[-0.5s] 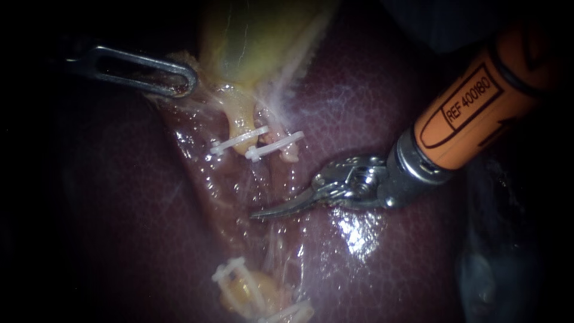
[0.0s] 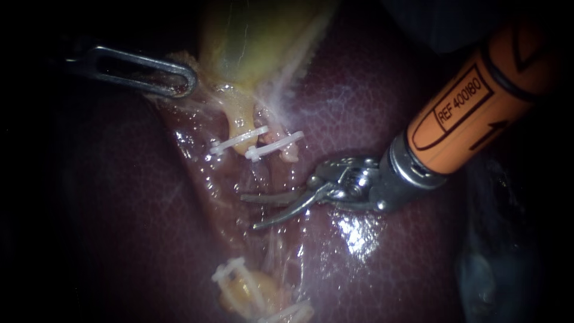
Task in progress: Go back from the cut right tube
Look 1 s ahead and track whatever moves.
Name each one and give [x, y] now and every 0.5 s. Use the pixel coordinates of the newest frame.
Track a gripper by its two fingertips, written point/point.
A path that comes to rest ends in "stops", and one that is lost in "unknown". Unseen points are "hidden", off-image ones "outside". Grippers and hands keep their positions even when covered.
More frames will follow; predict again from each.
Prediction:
right gripper: [252, 227]/[240, 197] [288, 231]/[286, 179] [363, 204]/[361, 147]

